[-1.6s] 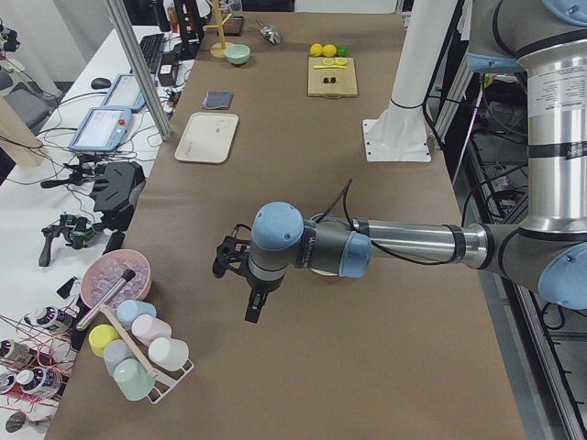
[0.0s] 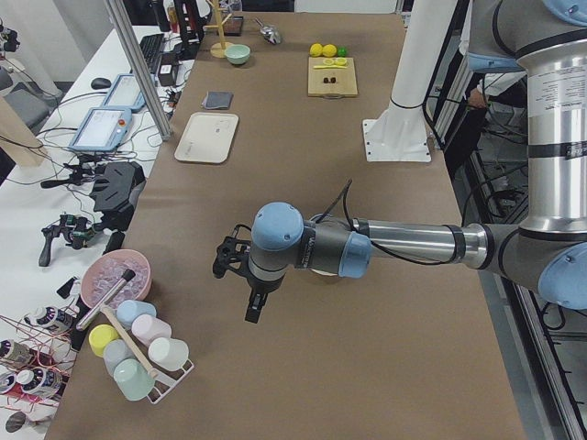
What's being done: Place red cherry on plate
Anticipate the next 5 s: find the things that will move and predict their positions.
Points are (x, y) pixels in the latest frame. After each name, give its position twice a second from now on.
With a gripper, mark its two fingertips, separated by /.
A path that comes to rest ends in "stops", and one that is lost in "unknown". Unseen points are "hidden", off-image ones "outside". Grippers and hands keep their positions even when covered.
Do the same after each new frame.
robot's left gripper: (253, 315)/(264, 282) (254, 316)/(265, 282) (254, 316)/(265, 283) (253, 316)/(265, 282) (253, 315)/(265, 282) (254, 315)/(265, 282) (255, 315)/(267, 282) (249, 302)/(263, 272) (257, 280)/(271, 253) (285, 274)/(296, 249) (306, 275)/(315, 251)

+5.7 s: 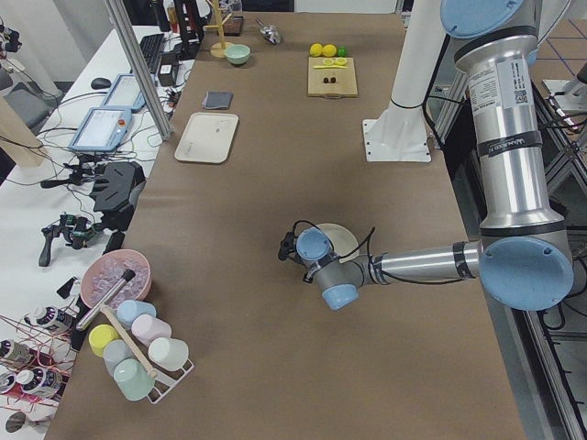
round cream plate: (328, 249) (314, 234) (300, 219) (291, 196) (288, 162) (289, 134) (296, 135) stops
robot's left gripper: (312, 274)/(319, 257) (316, 269)/(317, 266) (309, 257)/(309, 256) (263, 206)/(263, 205) (263, 157)/(263, 156) (288, 151)/(288, 150) (295, 154)/(296, 151) (274, 165)/(277, 147) (251, 178)/(257, 159) (242, 185)/(249, 166) (243, 187)/(250, 168)
robot's right gripper: outside outside outside outside outside outside outside (288, 10)/(291, 4) (288, 40)/(291, 34) (303, 67)/(306, 60) (321, 80)/(323, 72)

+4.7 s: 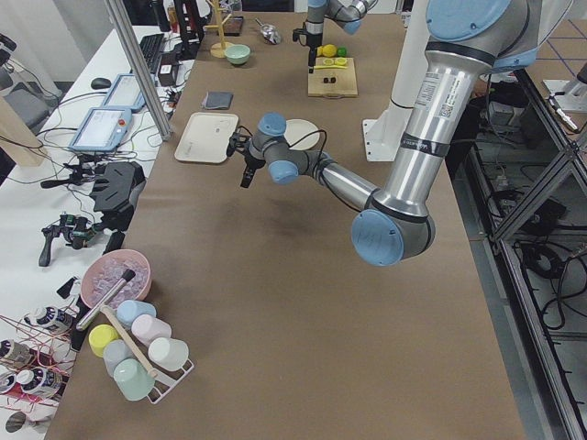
dark red cherry pair: (329, 80) (329, 80) (329, 80) (324, 79) (317, 79) (311, 81) (305, 98) (300, 115) (294, 131) (296, 134) (297, 136)
robot's left gripper: (243, 186)/(249, 168) (243, 187)/(250, 168) (243, 187)/(250, 168) (243, 187)/(250, 168) (243, 187)/(250, 169) (237, 194)/(245, 176) (235, 201)/(244, 183) (236, 205)/(245, 187) (236, 207)/(245, 189) (235, 208)/(244, 190) (220, 224)/(232, 204)
robot's right gripper: (310, 74)/(313, 67) (326, 80)/(327, 72) (332, 81)/(333, 74) (330, 78)/(330, 77) (325, 73)/(325, 73) (309, 80)/(309, 80) (301, 102)/(302, 102) (299, 122)/(299, 121) (295, 130)/(295, 129) (294, 131)/(296, 123) (279, 99)/(282, 89)

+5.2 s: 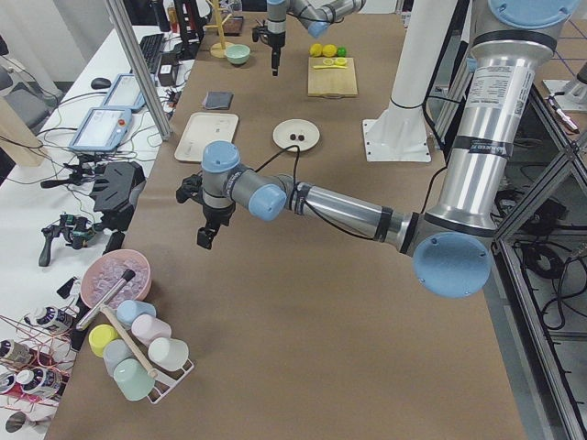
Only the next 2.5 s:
robot's left gripper: (209, 246)/(226, 225) (219, 276)/(234, 250) (226, 288)/(239, 260) (229, 292)/(242, 263) stops
robot's right gripper: (275, 78)/(277, 68) (275, 36)/(274, 28) (284, 13)/(283, 7) (288, 7)/outside stops

